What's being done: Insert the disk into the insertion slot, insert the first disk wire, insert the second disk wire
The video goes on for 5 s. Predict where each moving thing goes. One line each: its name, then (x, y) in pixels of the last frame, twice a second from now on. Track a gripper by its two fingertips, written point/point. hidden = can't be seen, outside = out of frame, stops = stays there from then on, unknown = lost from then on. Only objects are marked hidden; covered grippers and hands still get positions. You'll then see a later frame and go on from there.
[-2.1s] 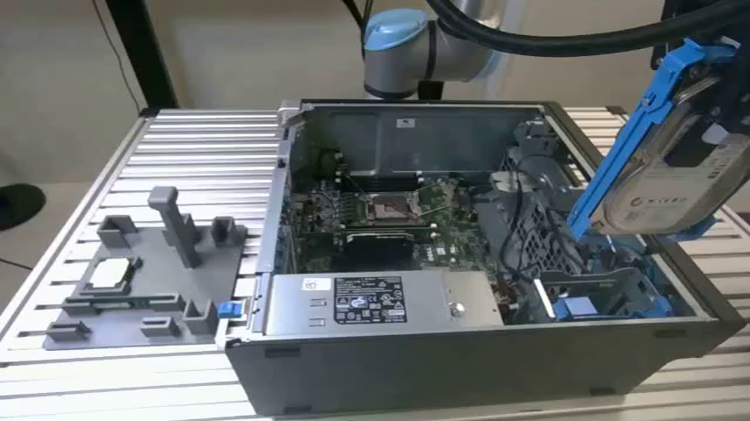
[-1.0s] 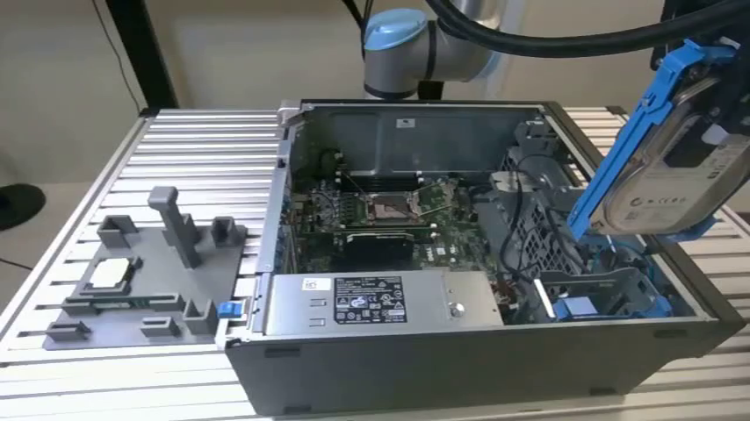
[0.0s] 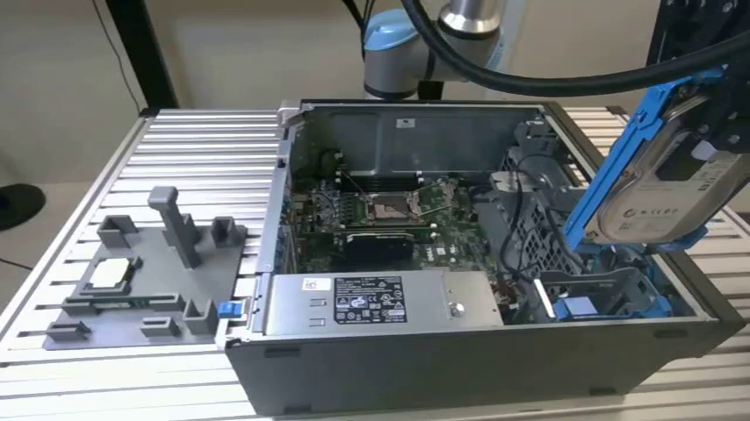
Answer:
hard disk in blue caddy: (669, 164) (665, 168) (663, 171) (662, 173) (660, 175) (658, 178) (656, 182) (654, 185) (652, 187) stops
gripper: (665, 169)/(665, 169) (662, 173)/(662, 173) (661, 175)/(661, 175) (660, 175)/(660, 175) (658, 178)/(658, 178) (656, 181)/(656, 181) (654, 184)/(654, 184) (652, 187)/(652, 187) (650, 189)/(650, 189) stops

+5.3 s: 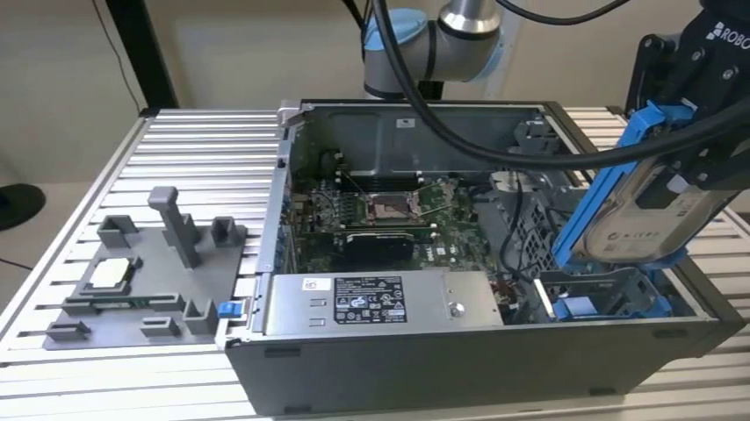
hard disk in blue caddy: (647, 193) (645, 197) (642, 200) (640, 205) (636, 213) (633, 218) (631, 222) (630, 224) (629, 226) stops
gripper: (646, 195)/(646, 195) (645, 197)/(645, 197) (642, 201)/(642, 201) (638, 206)/(638, 206) (636, 213)/(636, 213) (633, 220)/(633, 220) (633, 221)/(633, 221) (631, 223)/(631, 223) (629, 227)/(629, 227) stops

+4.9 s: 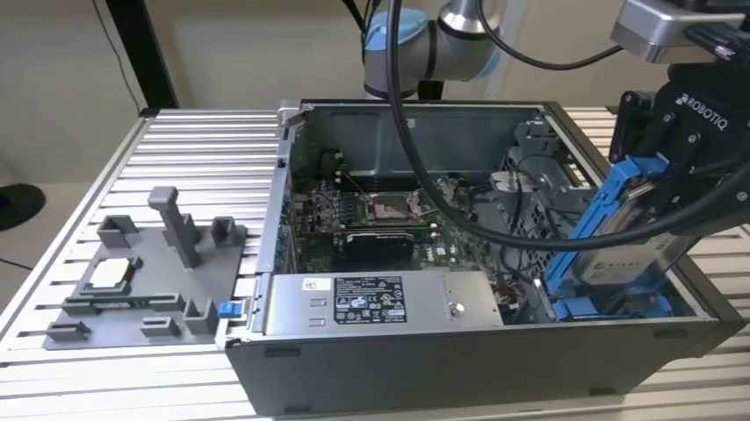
hard disk in blue caddy: (627, 230) (624, 235) (621, 239) (617, 244) (612, 250) (605, 263) (596, 280) (587, 297) (581, 308) stops
gripper: (629, 230)/(629, 230) (626, 232)/(626, 232) (622, 236)/(622, 236) (617, 242)/(617, 242) (611, 249)/(611, 249) (610, 251)/(610, 251) (610, 251)/(610, 251) (593, 210)/(646, 280) (593, 210)/(646, 280) (594, 208)/(648, 278) (599, 199)/(654, 269)

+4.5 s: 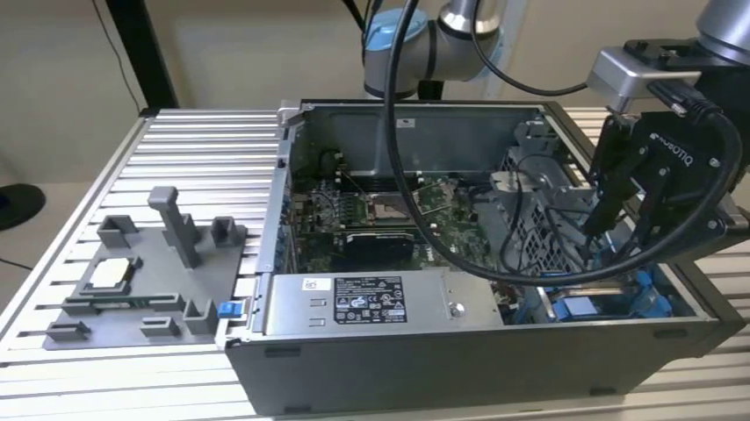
gripper: (594, 208)/(648, 278) (599, 199)/(654, 269) (600, 195)/(656, 265) (603, 191)/(660, 260) (601, 188)/(655, 253) (598, 188)/(651, 252) (595, 187)/(647, 250) stops

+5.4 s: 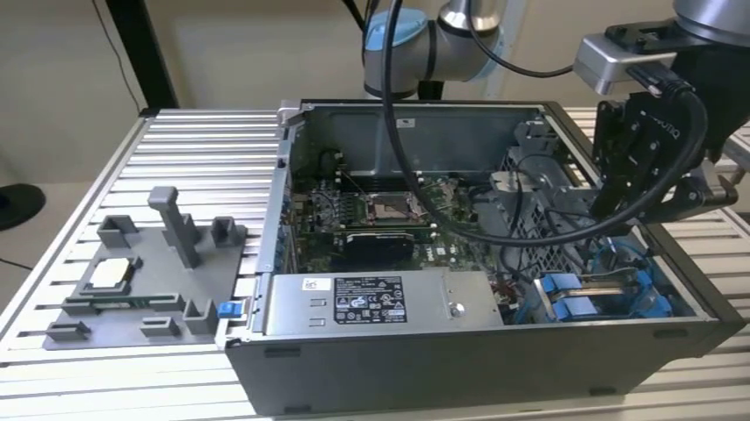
gripper: (595, 184)/(647, 247) (595, 185)/(647, 250) (594, 187)/(645, 251) (611, 226)/(611, 226) (610, 226)/(610, 226) (612, 228)/(612, 228) (615, 231)/(615, 231) (616, 233)/(616, 233) stops

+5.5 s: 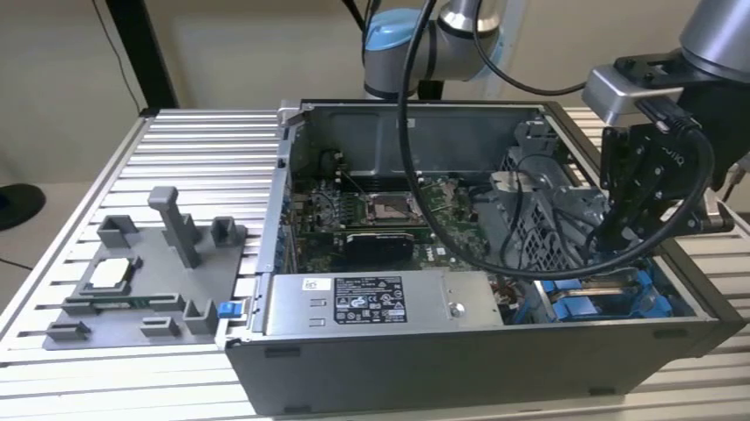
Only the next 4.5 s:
gripper: (616, 239)/(616, 239) (617, 242)/(617, 242) (621, 247)/(621, 247) (624, 251)/(624, 251) (626, 254)/(626, 254) (626, 256)/(626, 256) (626, 258)/(626, 258) (627, 260)/(627, 260) stops

